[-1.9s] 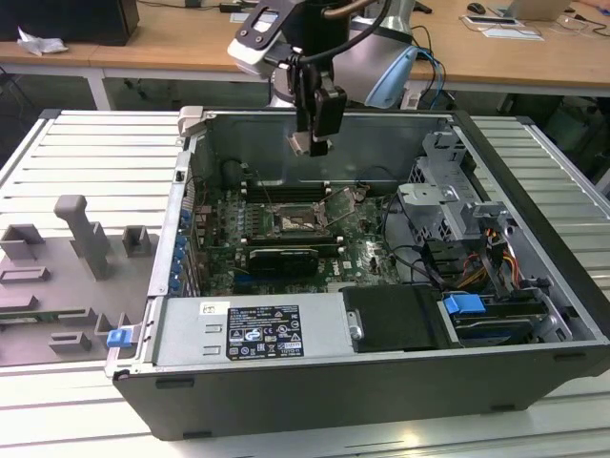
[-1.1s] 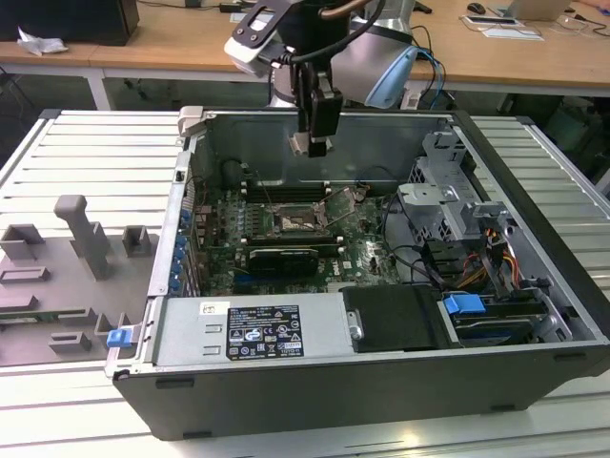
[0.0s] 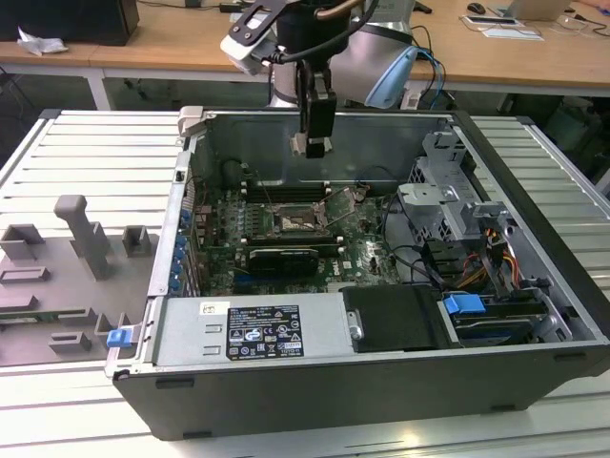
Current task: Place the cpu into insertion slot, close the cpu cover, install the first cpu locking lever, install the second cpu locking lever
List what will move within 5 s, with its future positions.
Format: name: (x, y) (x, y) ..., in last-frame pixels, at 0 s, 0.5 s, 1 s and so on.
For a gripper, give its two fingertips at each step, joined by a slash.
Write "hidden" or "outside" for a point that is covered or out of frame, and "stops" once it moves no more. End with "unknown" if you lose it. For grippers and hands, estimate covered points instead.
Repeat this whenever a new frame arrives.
silver CPU chip: (311, 144) (311, 145) (311, 147) (311, 150) (311, 153) (310, 156) (310, 159) (310, 161) (309, 163) (309, 166) (309, 169)
gripper: (314, 161)/(309, 140) (313, 161)/(310, 141) (313, 164)/(310, 144) (313, 167)/(310, 146) (312, 169)/(309, 148) (312, 172)/(309, 152) (312, 176)/(308, 155) (311, 178)/(308, 157) (311, 179)/(308, 159) (311, 181)/(308, 161) (310, 185)/(307, 164)

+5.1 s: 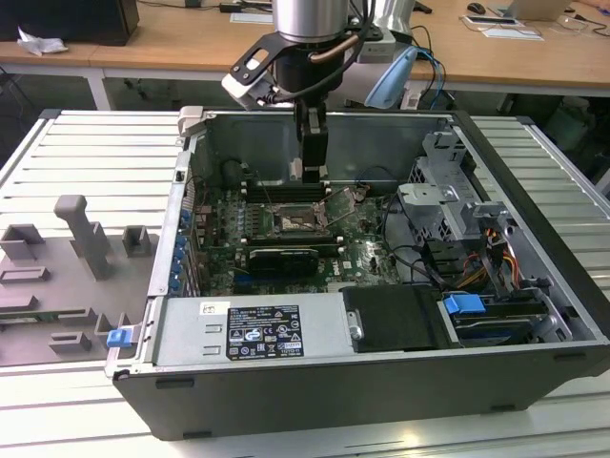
silver CPU chip: (309, 170) (308, 172) (308, 174) (308, 176) (308, 177) (308, 177) (307, 179) (307, 181) (307, 183) stops
gripper: (310, 186)/(307, 165) (310, 188)/(307, 167) (310, 190)/(307, 169) (310, 191)/(307, 170) (310, 192)/(307, 171) (309, 193)/(306, 172) (309, 194)/(306, 173) (309, 195)/(306, 175) (309, 198)/(306, 177) stops

